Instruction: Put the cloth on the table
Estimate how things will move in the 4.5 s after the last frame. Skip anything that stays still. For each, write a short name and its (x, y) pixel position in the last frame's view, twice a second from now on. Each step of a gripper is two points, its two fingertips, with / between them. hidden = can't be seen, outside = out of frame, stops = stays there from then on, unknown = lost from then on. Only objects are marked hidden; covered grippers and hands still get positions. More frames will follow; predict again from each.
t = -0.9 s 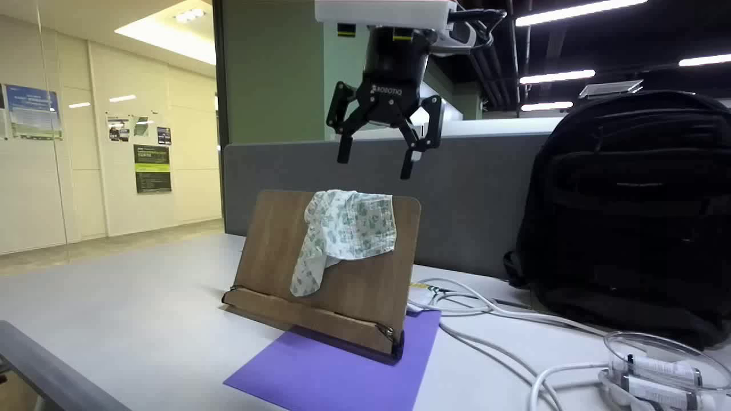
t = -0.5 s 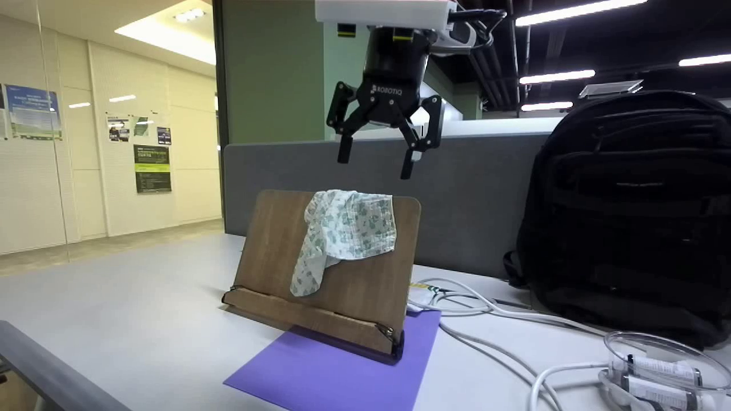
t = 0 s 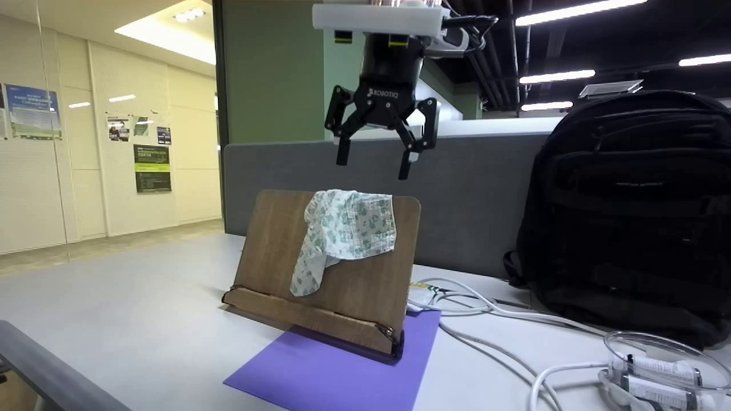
white cloth with green leaf print: (340, 233) (340, 233) (340, 233) (339, 233) (359, 216) (445, 208) (473, 236) (461, 289) (456, 319) (483, 344)
gripper: (401, 179)/(345, 167) (382, 190)/(335, 186) (361, 204)/(323, 202) (349, 207)/(335, 206) (365, 188)/(365, 188) (447, 155)/(446, 155) (471, 191)/(470, 190) (462, 242)/(461, 241) (463, 275)/(461, 273) (476, 268)/(459, 249)

